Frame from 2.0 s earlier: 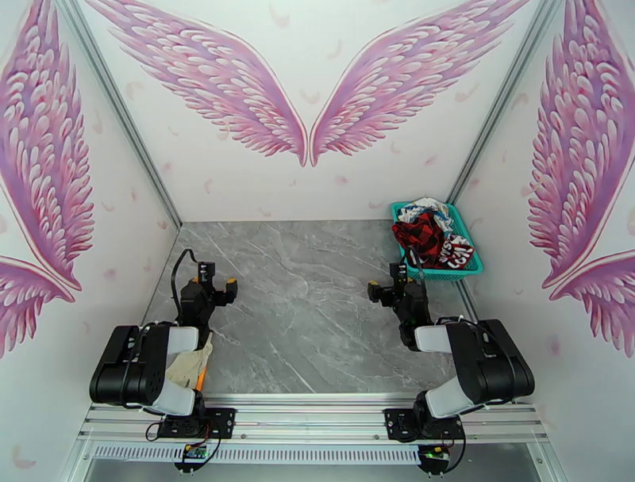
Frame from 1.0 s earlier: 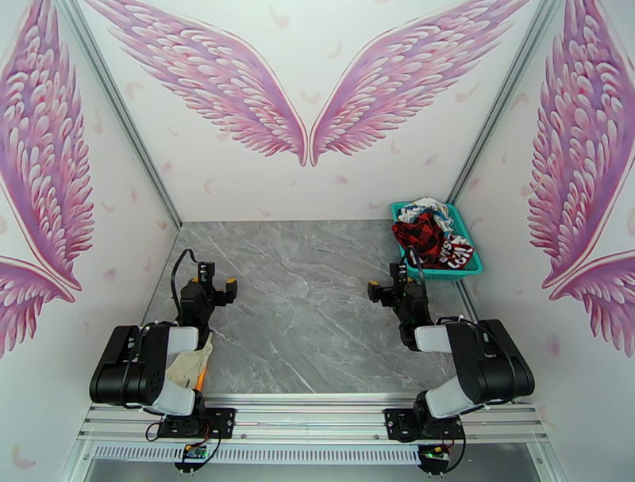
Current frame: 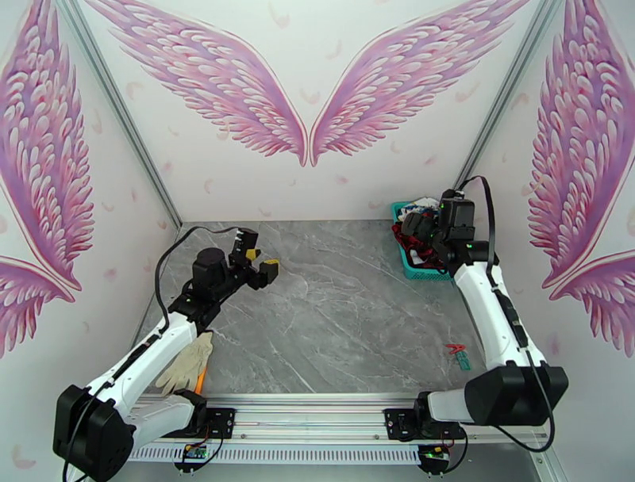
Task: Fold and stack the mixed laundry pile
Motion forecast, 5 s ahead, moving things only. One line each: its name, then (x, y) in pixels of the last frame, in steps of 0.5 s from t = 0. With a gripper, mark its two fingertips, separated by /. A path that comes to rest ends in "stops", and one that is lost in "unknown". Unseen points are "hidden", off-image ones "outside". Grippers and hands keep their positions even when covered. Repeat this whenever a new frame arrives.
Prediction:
red and black plaid shirt: (432, 244) (432, 244) (432, 245) (428, 244) (383, 214) (356, 227) (341, 269) (334, 294) (334, 294) (332, 287) (317, 237)
left gripper: (278, 262)/(257, 252) (304, 285)/(291, 270) (307, 283)/(296, 269) (307, 282)/(296, 267) (302, 280)/(290, 267) (294, 284)/(284, 272) (284, 292)/(278, 282) (280, 296)/(276, 288) (282, 296)/(279, 290) (281, 280)/(279, 276) (262, 222)/(261, 218)
right gripper: (403, 223)/(429, 218) (409, 229)/(430, 223) (416, 230)/(420, 227) (406, 224)/(410, 221) (364, 167)/(368, 164) (357, 181)/(366, 177) (373, 242)/(390, 236) (375, 272)/(393, 266) (358, 263)/(368, 259) (349, 247)/(353, 244) (357, 199)/(360, 196)

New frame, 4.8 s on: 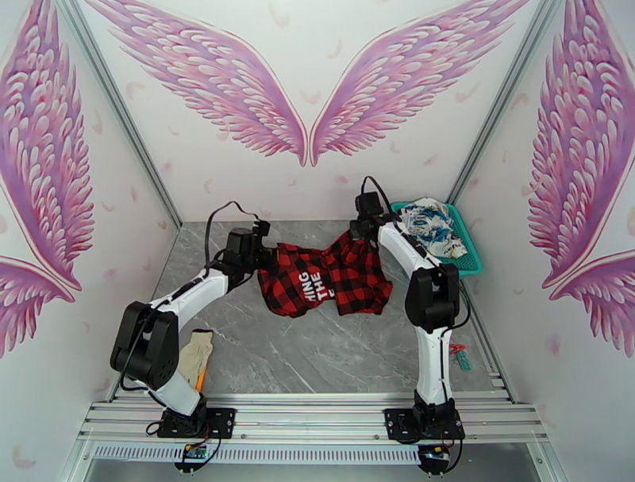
red and black plaid shirt: (327, 277) (303, 177) (308, 224) (314, 271) (316, 284) (316, 284) (321, 284) (321, 292) (317, 257) (286, 241) (307, 270)
left gripper: (278, 256)/(277, 252) (238, 172)/(236, 168) (260, 221)/(255, 210) (283, 271)/(274, 253) (280, 279)/(284, 259) (276, 273)/(277, 269) (278, 278)/(276, 274) (254, 260)/(252, 256) (211, 165)/(208, 161) (138, 105)/(132, 101) (210, 161)/(193, 158)
right gripper: (351, 231)/(355, 228) (365, 152)/(368, 148) (358, 206)/(367, 199) (351, 260)/(366, 249) (357, 275)/(374, 263) (369, 270)/(381, 265) (386, 277)/(389, 273) (397, 284)/(400, 280) (392, 237)/(395, 232) (374, 214)/(378, 209) (362, 228)/(376, 223)

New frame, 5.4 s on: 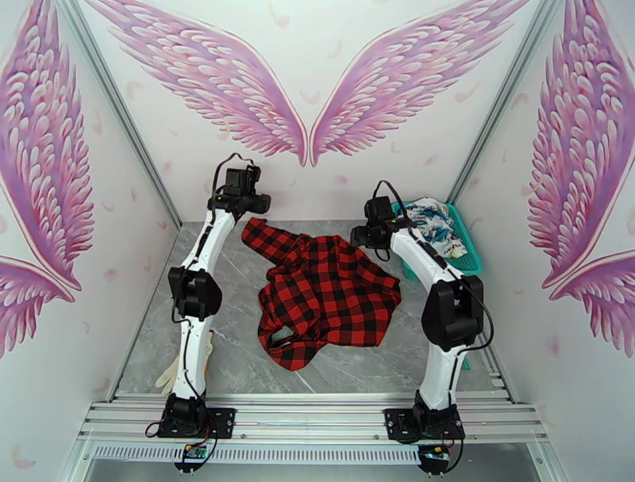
red and black plaid shirt: (323, 293) (323, 293) (323, 293) (323, 292) (314, 285) (293, 265) (279, 234) (286, 231) (263, 204) (281, 229) (295, 258)
left gripper: (267, 206)/(242, 203) (269, 257)/(251, 249) (276, 299)/(268, 287) (271, 288)/(269, 284) (258, 262)/(256, 258) (223, 222)/(220, 218) (160, 185)/(156, 181) (184, 148)/(179, 144) (102, 148)/(95, 144) (114, 134)/(108, 131) (190, 164)/(184, 158)
right gripper: (352, 239)/(375, 234) (364, 269)/(387, 262) (370, 288)/(392, 282) (354, 277)/(372, 272) (356, 259)/(365, 255) (373, 225)/(376, 221) (415, 198)/(418, 193) (413, 176)/(417, 172) (457, 162)/(462, 157) (460, 152)/(465, 147) (409, 179)/(417, 175)

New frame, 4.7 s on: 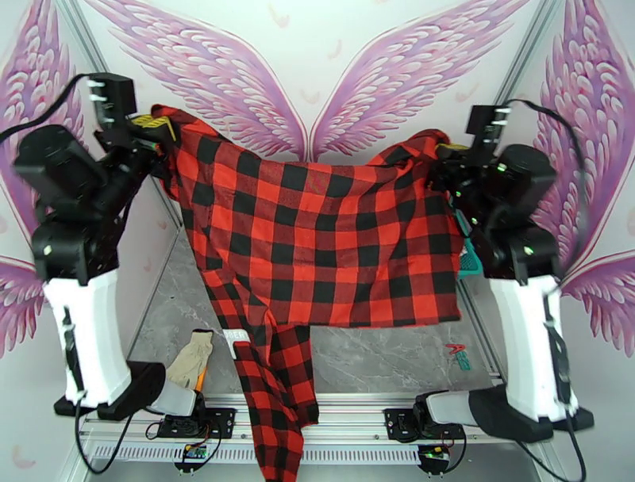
red and black plaid shirt: (303, 253) (290, 261) (280, 268) (279, 268) (278, 268) (278, 268) (278, 268) (278, 267) (277, 266) (284, 252) (285, 231)
left gripper: (169, 122)/(164, 119) (204, 192)/(197, 185) (234, 251)/(225, 240) (241, 265)/(233, 255) (247, 279)/(240, 270) (249, 282)/(244, 275) (250, 282)/(247, 277) (248, 277)/(245, 273) (241, 264)/(238, 260) (212, 224)/(208, 221) (198, 156)/(194, 153)
right gripper: (436, 149)/(440, 145) (391, 200)/(403, 195) (355, 243)/(372, 237) (351, 252)/(365, 246) (348, 262)/(359, 255) (348, 263)/(356, 258) (349, 263)/(353, 258) (349, 261)/(351, 257) (347, 255)/(350, 251) (389, 223)/(393, 219) (399, 173)/(403, 168)

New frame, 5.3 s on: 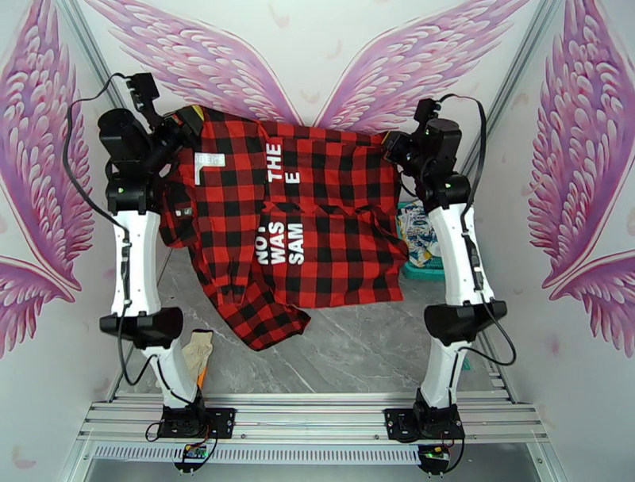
red and black plaid shirt: (282, 217) (280, 124) (291, 195) (304, 278) (306, 286) (307, 288) (307, 289) (307, 286) (306, 284) (306, 280) (306, 276)
left gripper: (200, 110)/(196, 107) (154, 64)/(149, 61) (188, 174)/(184, 170) (229, 295)/(226, 291) (241, 282)/(238, 278) (252, 261)/(249, 257) (261, 246)/(258, 242) (263, 279)/(255, 271) (265, 312)/(252, 300) (270, 328)/(256, 315) (279, 308)/(276, 303)
right gripper: (384, 140)/(388, 135) (419, 68)/(424, 64) (411, 176)/(415, 172) (400, 296)/(403, 292) (380, 283)/(383, 279) (360, 260)/(363, 256) (342, 244)/(345, 240) (337, 268)/(347, 261) (333, 292)/(348, 282) (328, 309)/(347, 296) (323, 312)/(339, 298)

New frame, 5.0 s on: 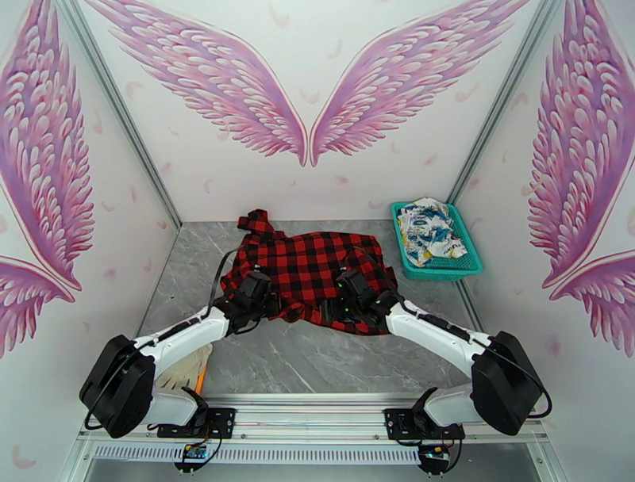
left gripper: (280, 306)/(277, 303) (283, 263)/(280, 259) (267, 251)/(254, 242) (251, 288)/(238, 275) (249, 293)/(238, 280) (247, 291)/(242, 284) (245, 273)/(242, 269) (242, 269)/(232, 262) (242, 285)/(230, 275) (245, 298)/(238, 289) (247, 297)/(244, 293)
right gripper: (322, 312)/(338, 299) (308, 307)/(321, 293) (278, 297)/(290, 282) (274, 290)/(284, 276) (278, 286)/(283, 274) (276, 276)/(278, 271) (275, 261)/(276, 258) (279, 258)/(281, 254) (287, 260)/(293, 253) (299, 259)/(311, 249) (309, 260)/(323, 249)

